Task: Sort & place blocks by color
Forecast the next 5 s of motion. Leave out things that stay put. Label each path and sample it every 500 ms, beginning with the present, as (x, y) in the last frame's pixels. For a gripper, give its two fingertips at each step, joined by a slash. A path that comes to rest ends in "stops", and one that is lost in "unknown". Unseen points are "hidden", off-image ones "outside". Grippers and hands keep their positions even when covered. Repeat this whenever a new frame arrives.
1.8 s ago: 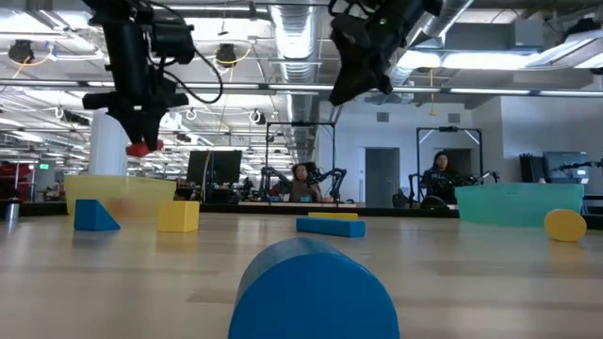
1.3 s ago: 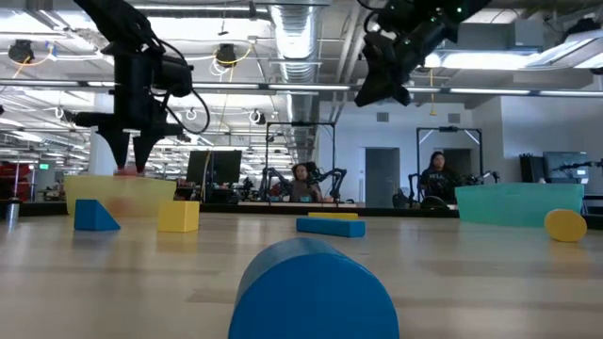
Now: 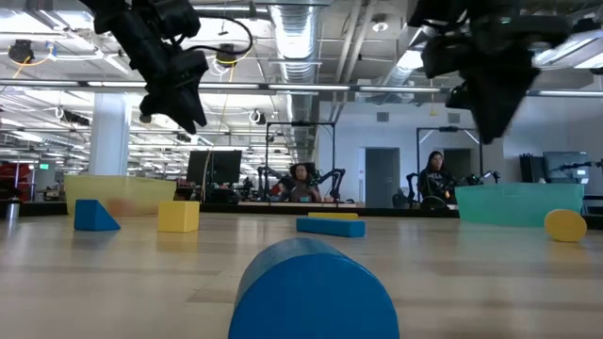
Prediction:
yellow cylinder: (565, 225) (565, 225) (565, 222) (457, 179) (421, 133) (483, 147) hidden hidden hidden hidden hidden
robot's left gripper: (195, 132)/(204, 125) (189, 131)/(198, 127) (174, 134)/(184, 130) (175, 132)/(183, 127) (175, 132)/(181, 127) (174, 132)/(184, 125) (188, 126)/(199, 116) (191, 124)/(201, 113) (248, 61)/(249, 43) (246, 63)/(249, 45) (232, 81)/(236, 63)
robot's right gripper: (506, 136)/(493, 144) (586, 185)/(530, 189) (593, 242)/(544, 238) (464, 208)/(460, 211) (392, 122)/(402, 127) (469, 142)/(481, 141) (488, 177)/(510, 175) (424, 146)/(443, 154) (349, 65)/(356, 87) (319, 142)/(332, 154) (326, 210)/(336, 211)

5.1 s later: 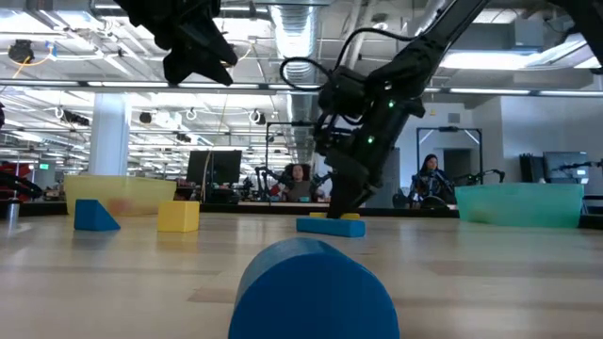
flat yellow block: (334, 218) (337, 215) (387, 177) (436, 139) (486, 156) (492, 188) hidden hidden hidden hidden hidden
robot's left gripper: (231, 82)/(235, 64) (224, 89)/(231, 69) (232, 80)/(238, 58) (243, 67)/(249, 45) (263, 32)/(268, 6) (264, 37)/(271, 13) (260, 45)/(269, 22) (268, 24)/(274, 1) (258, 12)/outside (204, 135)/(188, 122) (188, 213)/(155, 213)
robot's right gripper: (327, 219)/(335, 219) (329, 219)/(335, 220) (315, 150)/(322, 154) (383, 109)/(390, 111) (501, 163)/(509, 159) (483, 180)/(498, 174) (420, 158)/(434, 158) (366, 108)/(375, 119) (346, 42)/(350, 61) outside/(369, 10) outside

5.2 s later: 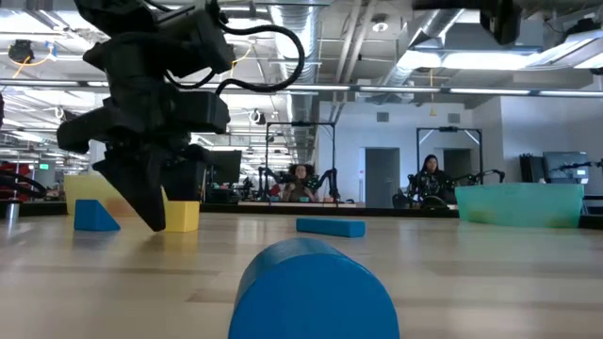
yellow cube: (178, 217) (211, 140) (243, 63) (285, 12) (364, 68) (443, 123) (517, 162) hidden hidden hidden hidden
robot's left gripper: (184, 228)/(159, 230) (231, 160)/(226, 157) (275, 2)/outside (277, 0)/outside (279, 17)/(277, 3) (247, 78)/(251, 58) (235, 89)/(245, 74) (201, 108)/(209, 94) (196, 98)/(201, 81) (193, 95)/(196, 76) (175, 88)/(172, 60)
robot's right gripper: outside/(414, 3) (373, 45)/(387, 78) outside/(285, 28) outside/(258, 15) outside/(268, 20) (412, 123)/(426, 129) (506, 167)/(522, 163) (508, 186)/(543, 176) (422, 137)/(449, 153) (347, 154)/(375, 177) (328, 228)/(362, 236)

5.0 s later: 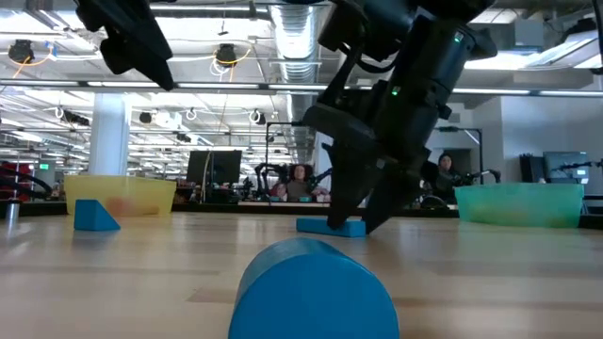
flat blue block: (331, 227) (330, 174) (319, 61) (319, 50) (319, 39) (319, 30) hidden hidden hidden hidden hidden
robot's left gripper: (175, 88)/(172, 60) (190, 82)/(198, 54) (252, 75)/(263, 37) (291, 61)/(298, 25) (300, 38)/(300, 33) (305, 21)/(305, 17) outside outside (266, 87)/(261, 62) (229, 126)/(223, 105) (195, 145)/(185, 127)
robot's right gripper: (328, 228)/(362, 236) (350, 194)/(357, 195) (344, 75)/(346, 73) (337, 49)/(339, 47) (335, 45)/(337, 42) (348, 14)/(362, 32) outside outside outside outside outside

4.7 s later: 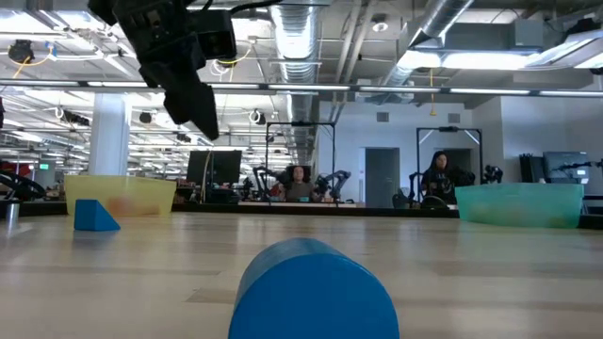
blue triangular block: (94, 217) (95, 217) (95, 217) (119, 196) (178, 145) (236, 94) hidden hidden hidden (496, 27) hidden
robot's left gripper: (217, 135)/(210, 116) (166, 164)/(149, 151) (119, 203)/(108, 199) (102, 216)/(114, 212) (94, 227)/(98, 228) (225, 124)/(223, 117) outside outside outside (281, 14)/(279, 2) (254, 51)/(254, 43)
robot's right gripper: outside outside (592, 14)/outside (537, 26)/(550, 58) (541, 24)/(553, 57) outside outside outside outside (382, 21)/(388, 32) outside

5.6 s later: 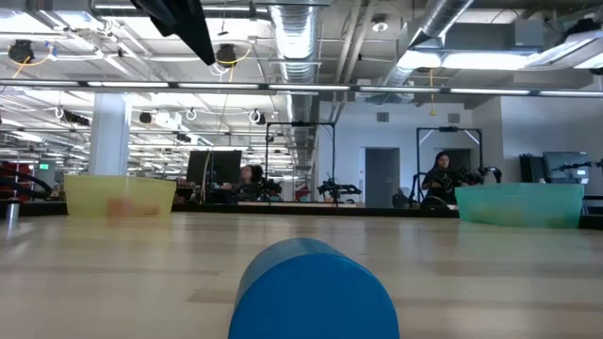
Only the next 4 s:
robot's left gripper: (214, 65)/(212, 56) (200, 50)/(197, 40) (164, 50)/(160, 45) (140, 49)/(136, 44) (145, 33)/(142, 28) outside outside outside (319, 1)/outside
robot's right gripper: outside outside (460, 73)/(415, 156) outside/(306, 295) (299, 173)/(307, 186) outside outside outside (505, 35)/(503, 46)

